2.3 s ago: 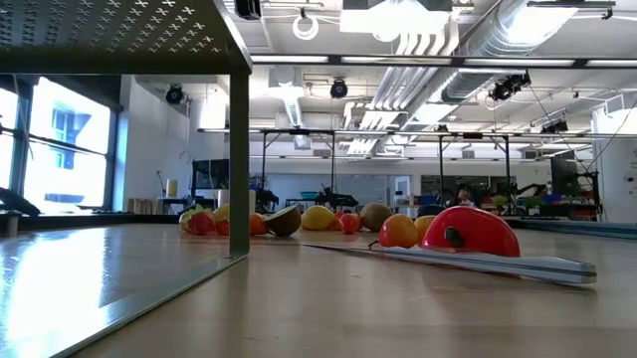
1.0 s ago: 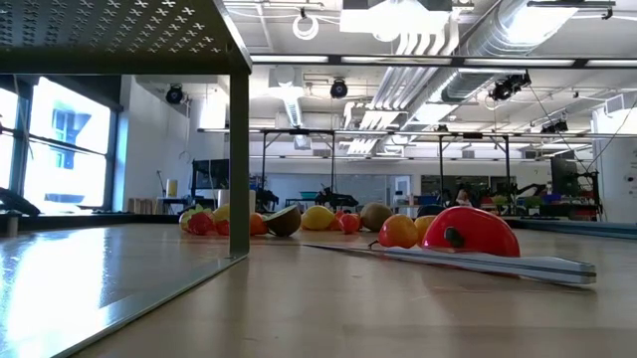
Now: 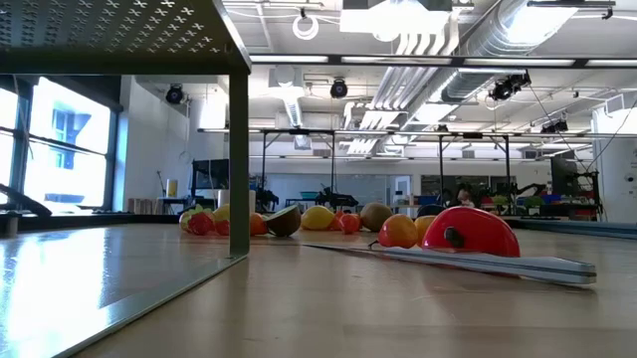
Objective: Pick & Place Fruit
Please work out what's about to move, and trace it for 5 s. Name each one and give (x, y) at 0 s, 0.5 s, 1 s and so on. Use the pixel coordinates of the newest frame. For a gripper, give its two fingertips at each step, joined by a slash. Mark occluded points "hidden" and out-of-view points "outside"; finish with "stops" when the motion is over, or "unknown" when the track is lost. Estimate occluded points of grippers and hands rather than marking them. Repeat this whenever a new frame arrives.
robot's right gripper: outside outside outside outside outside outside outside outside outside/(369, 0) (381, 12)/(391, 35) (411, 35)/(419, 59)

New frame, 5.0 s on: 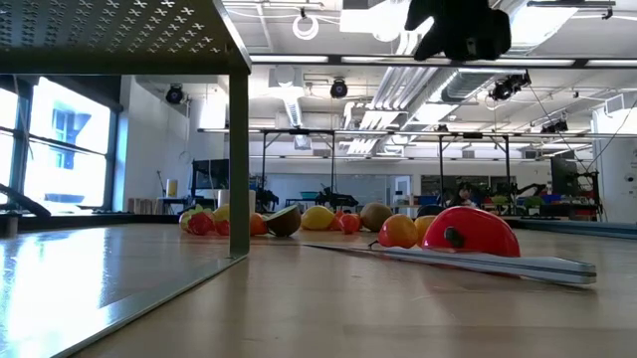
red apple half: (471, 234) (471, 234) (471, 234) (471, 234) (471, 234) (471, 234) (471, 234) (471, 234) (470, 233) (464, 229) (452, 225)
robot's right gripper: (411, 35)/(419, 59) (463, 113)/(470, 125) (496, 112)/(497, 115) (464, 97)/(460, 112) (416, 78)/(387, 101) (476, 101)/(404, 126) (505, 179)/(407, 186) (527, 263)/(425, 252) (525, 266)/(429, 255) (510, 264)/(443, 257) (481, 218)/(436, 219)

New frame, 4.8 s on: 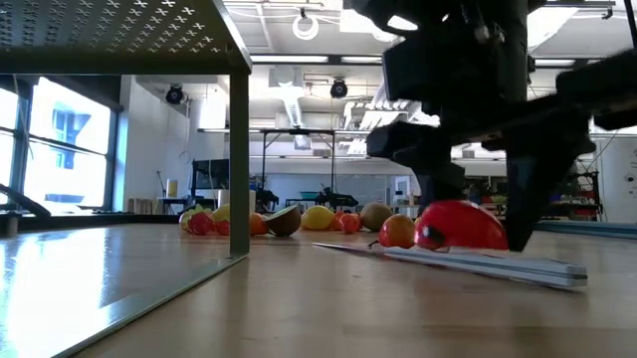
red apple half: (461, 227) (439, 222) (448, 226) (453, 229) (453, 236) (454, 240) (457, 240) (461, 241) (460, 241) (460, 241) (455, 236)
robot's right gripper: (506, 251)/(445, 246) (476, 217)/(437, 218) (487, 220)/(453, 222) (494, 221)/(466, 223) (474, 211)/(426, 217) (479, 259)/(418, 252) (495, 267)/(427, 256) (515, 270)/(431, 259) (516, 267)/(439, 259) (500, 267)/(436, 259) (491, 266)/(433, 260)

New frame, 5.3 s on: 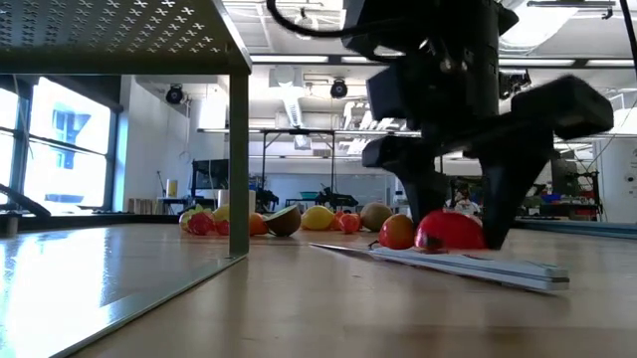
red apple half: (451, 232) (422, 137) hidden hidden hidden hidden hidden hidden hidden hidden hidden
robot's right gripper: (483, 246)/(430, 244) (441, 145)/(405, 159) outside/(351, 30) outside outside outside outside outside outside outside outside

